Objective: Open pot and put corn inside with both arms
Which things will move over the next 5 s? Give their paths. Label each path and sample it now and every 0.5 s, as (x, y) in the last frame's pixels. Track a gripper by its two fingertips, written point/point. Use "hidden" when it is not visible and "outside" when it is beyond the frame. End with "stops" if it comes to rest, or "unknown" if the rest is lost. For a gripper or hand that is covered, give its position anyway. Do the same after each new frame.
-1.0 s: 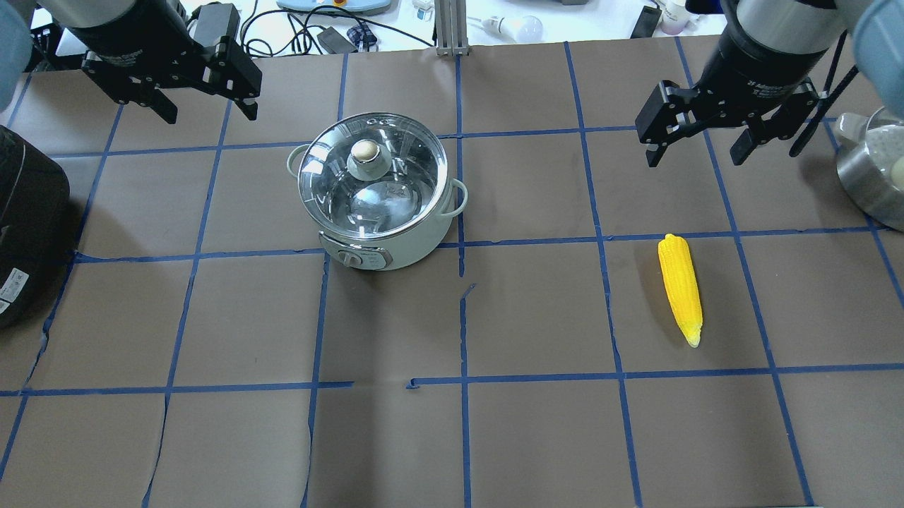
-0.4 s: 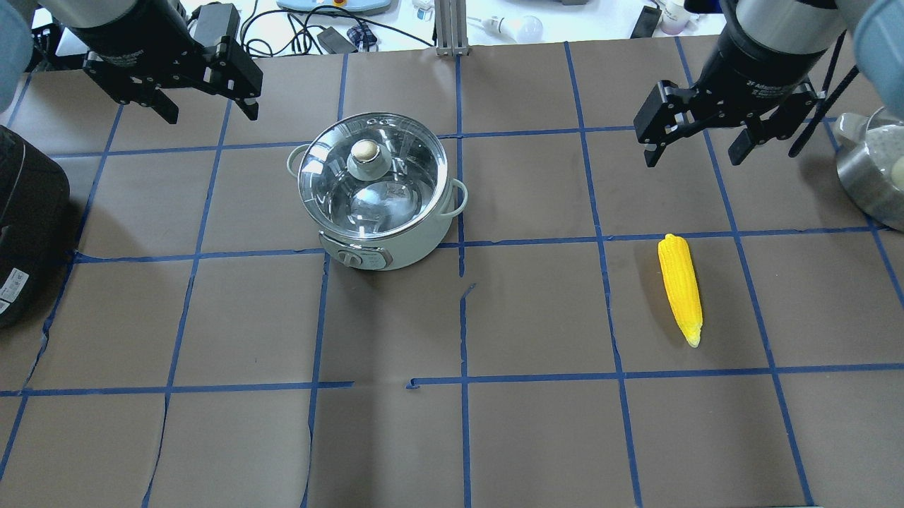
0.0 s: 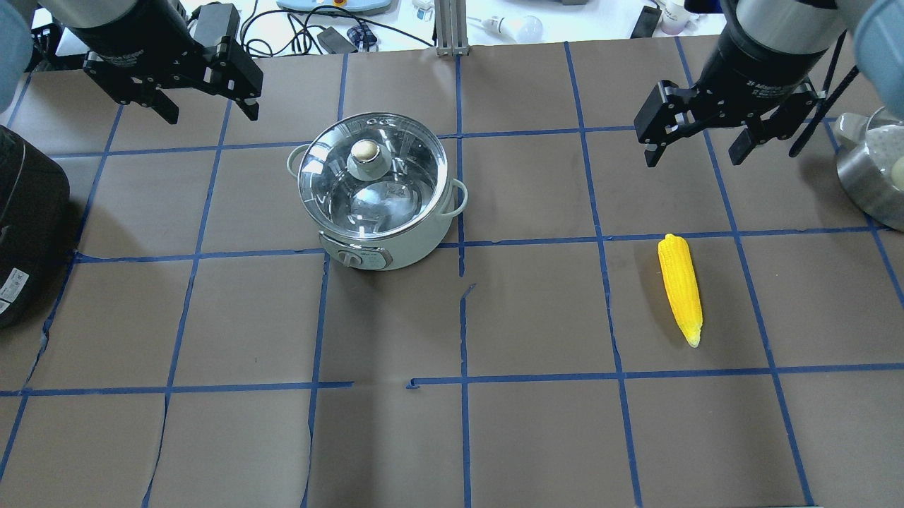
glass pot lid: (373, 174) (373, 174) (373, 174) (373, 174) (373, 174) (373, 174) (373, 174) (373, 174) (373, 174) (367, 169) (313, 152)
robot's left gripper: (180, 118)/(253, 114) (181, 119)/(254, 115) (182, 125)/(256, 119) (192, 128)/(265, 121) (248, 123)/(317, 116) (312, 122)/(373, 115) (337, 141)/(393, 136) (342, 152)/(396, 148) (348, 156)/(387, 153) (353, 153)/(382, 151) (306, 126)/(338, 122)
robot's right gripper: (651, 161)/(728, 160) (653, 162)/(731, 160) (653, 160)/(731, 159) (655, 161)/(733, 159) (655, 162)/(733, 161) (654, 173)/(727, 173) (668, 208)/(732, 210) (657, 257)/(714, 255) (651, 269)/(704, 267) (654, 276)/(706, 275) (652, 284)/(699, 284)

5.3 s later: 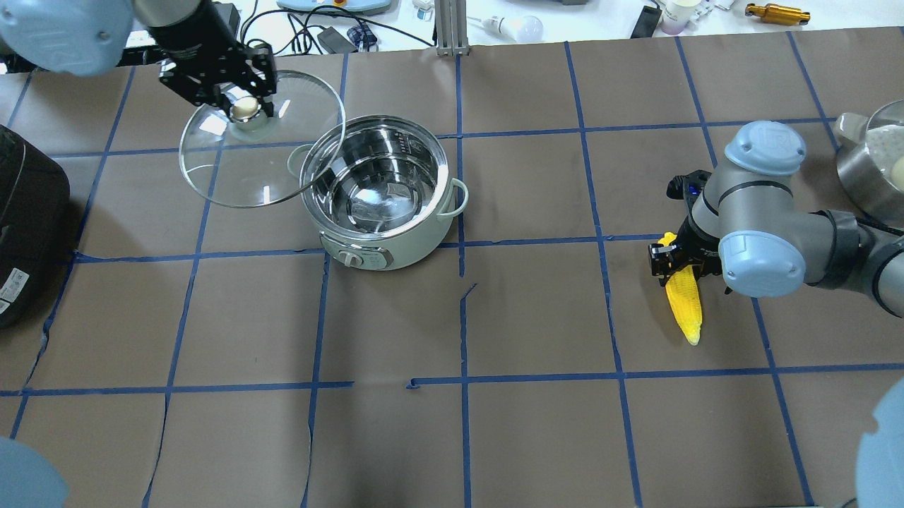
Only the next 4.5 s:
glass pot lid: (263, 138) (181, 187) (172, 224) (182, 241) stops
yellow corn cob: (681, 288) (667, 242) (569, 178) (455, 148) (396, 156) (389, 172) (382, 185) stops
robot's left gripper: (237, 119)/(269, 113) (151, 169)/(178, 165) (150, 215)/(174, 212) (159, 226)/(184, 222) (153, 225)/(188, 220) (142, 207)/(190, 199) (119, 192)/(174, 182) (91, 170)/(159, 154) (149, 149)/(221, 133) (207, 141)/(280, 134)
robot's right gripper: (659, 281)/(691, 281) (660, 238)/(685, 239) (561, 157)/(587, 159) (435, 124)/(457, 128) (385, 141)/(406, 144) (378, 154)/(398, 155) (363, 160)/(412, 159) (386, 136)/(444, 135) (531, 119)/(597, 117) (623, 169)/(694, 167)

